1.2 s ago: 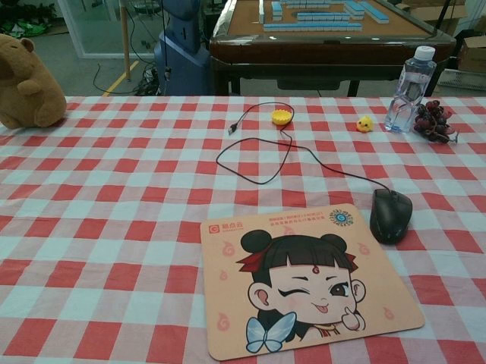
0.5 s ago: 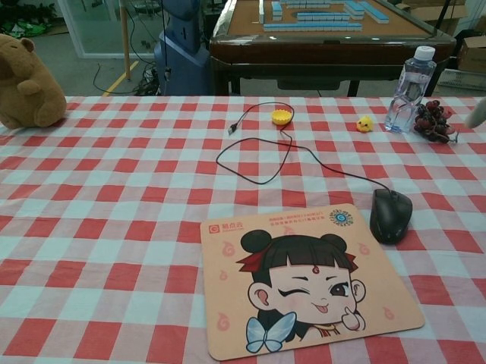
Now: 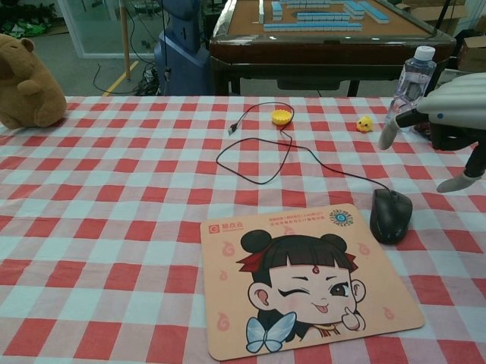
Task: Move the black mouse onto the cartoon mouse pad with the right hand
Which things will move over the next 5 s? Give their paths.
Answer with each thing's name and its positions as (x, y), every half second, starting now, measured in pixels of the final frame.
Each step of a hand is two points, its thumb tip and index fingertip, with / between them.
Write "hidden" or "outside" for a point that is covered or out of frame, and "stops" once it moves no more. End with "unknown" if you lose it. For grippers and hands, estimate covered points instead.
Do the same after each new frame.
black wired mouse: (391, 216) (391, 216) (391, 216) (391, 216) (396, 218) (400, 216) (387, 210) (348, 229) (329, 252) (314, 263) (307, 265)
right silver robot hand: (439, 189)/(382, 147) (431, 208)/(375, 172) (430, 218)/(374, 186) (428, 223)/(371, 192) (424, 226)/(374, 197) (421, 222)/(379, 196) (409, 217)/(365, 190) (371, 232)/(323, 208) (352, 249)/(299, 232) (338, 256)/(271, 238) (361, 240)/(297, 215)

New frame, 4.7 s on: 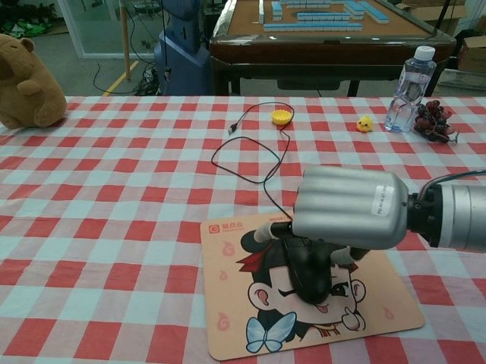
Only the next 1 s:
right silver robot hand: (332, 258)/(257, 238) (381, 228)/(323, 200) outside

